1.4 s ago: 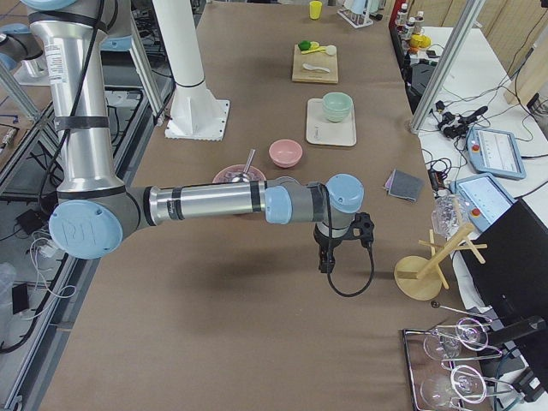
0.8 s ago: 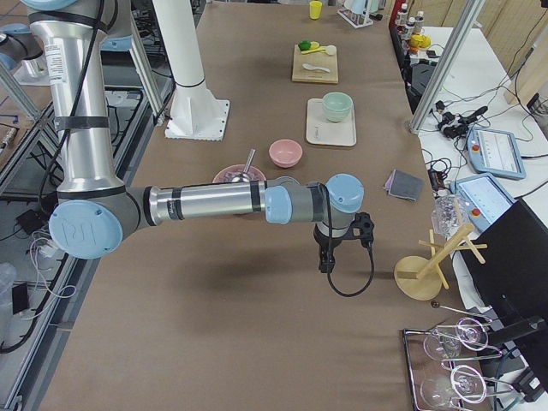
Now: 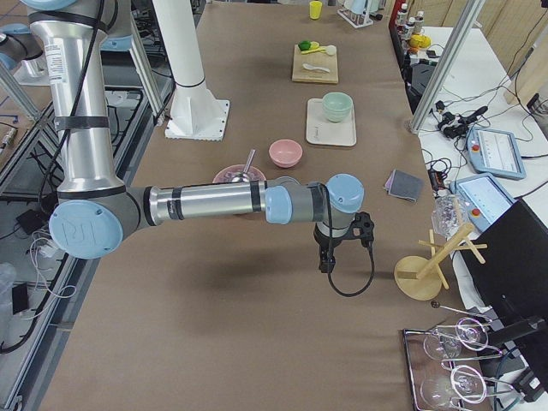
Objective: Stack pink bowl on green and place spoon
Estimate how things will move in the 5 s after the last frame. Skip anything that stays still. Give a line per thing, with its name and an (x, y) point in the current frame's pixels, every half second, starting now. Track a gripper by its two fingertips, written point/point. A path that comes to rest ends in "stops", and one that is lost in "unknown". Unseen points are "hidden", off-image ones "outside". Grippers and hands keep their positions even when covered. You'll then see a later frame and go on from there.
robot's left gripper: outside/(313, 4) outside/(313, 4) outside/(313, 4) outside/(313, 4) outside/(314, 4) outside/(314, 4) outside/(314, 4) outside/(314, 4) outside/(315, 4) outside/(320, 4) (327, 0)/(323, 8)
robot's right gripper: (320, 239)/(323, 267) (321, 239)/(323, 267) (321, 238)/(323, 266) (321, 238)/(324, 266) (321, 237)/(324, 266) (322, 237)/(324, 265) (323, 236)/(326, 264) (323, 235)/(326, 263) (328, 226)/(332, 253) (338, 191)/(343, 215) (341, 166)/(345, 188)

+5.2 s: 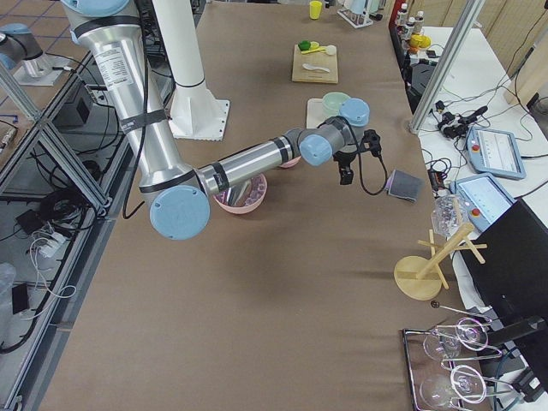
small pink bowl: (285, 153) (285, 153) (285, 153) hidden hidden hidden (304, 123) (309, 118) (313, 112) stops
robot's left gripper: (328, 3)/(324, 11) (329, 13)/(326, 20) (329, 19)/(326, 26) (330, 21)/(327, 28) (330, 21)/(327, 28) (330, 25)/(327, 32) (331, 43)/(328, 50) (327, 55)/(324, 61) (323, 63)/(320, 69) (321, 66)/(318, 73) (319, 69)/(317, 74)
robot's right gripper: (338, 162)/(343, 184) (323, 149)/(332, 168) (305, 145)/(314, 163) (294, 150)/(301, 165) (294, 163)/(295, 167) (299, 157)/(299, 158) (309, 140)/(309, 141) (314, 133)/(315, 134) (317, 129)/(318, 129) stops

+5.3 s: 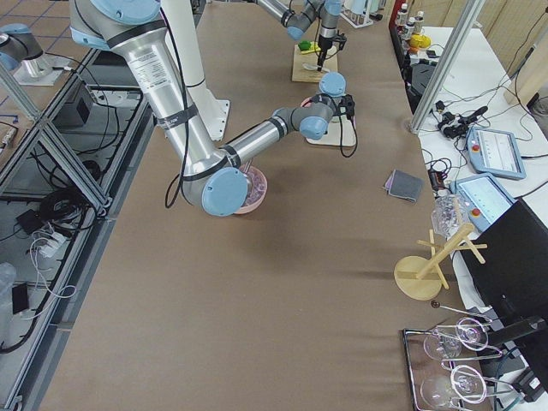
small pink bowl: (315, 110) (316, 108) hidden hidden hidden (339, 92) (338, 92) (338, 94) (338, 97) stops
white spoon: (315, 69) (317, 65) (321, 53) (326, 40) (327, 40) (327, 39) (328, 39) (331, 42) (334, 46) (338, 50) hidden
robot's left gripper: (319, 70)/(316, 74) (319, 70)/(318, 71) (327, 51)/(327, 52) (330, 44)/(330, 44) (330, 44)/(330, 44) (330, 44)/(330, 44) (330, 44)/(330, 44) (330, 44)/(330, 44) (332, 44)/(332, 45) (338, 53)/(338, 53) (349, 74)/(349, 75)
robot's right gripper: (319, 128)/(319, 128) (319, 126)/(319, 127) (327, 117)/(327, 118) (341, 101)/(341, 102) (341, 97)/(341, 98) (338, 103)/(338, 104) (339, 104)/(339, 105) (340, 103)/(340, 106) (340, 95)/(340, 110) (342, 91)/(342, 110) (345, 96)/(344, 115)

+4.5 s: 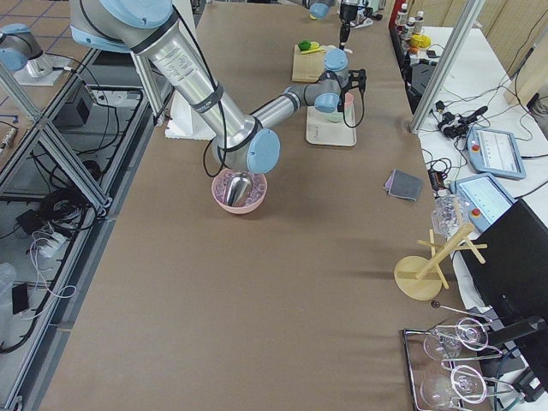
white spoon: (338, 50) hidden hidden hidden hidden hidden (339, 104) stops
robot's left gripper: (338, 53)/(338, 53) (349, 75)/(349, 76) (344, 96)/(344, 97) (344, 100)/(343, 102) (353, 82)/(355, 87) (366, 46)/(368, 51) (360, 21)/(359, 27) (350, 12)/(348, 17) (338, 4)/(337, 10) outside outside
robot's right gripper: (342, 91)/(342, 110) (345, 96)/(344, 115) (345, 98)/(345, 118) (345, 99)/(344, 119) (345, 99)/(345, 119) (348, 107)/(348, 128) (360, 150)/(362, 173) (352, 215)/(358, 241) (334, 230)/(341, 255) (311, 243)/(316, 269) (309, 245)/(314, 271)

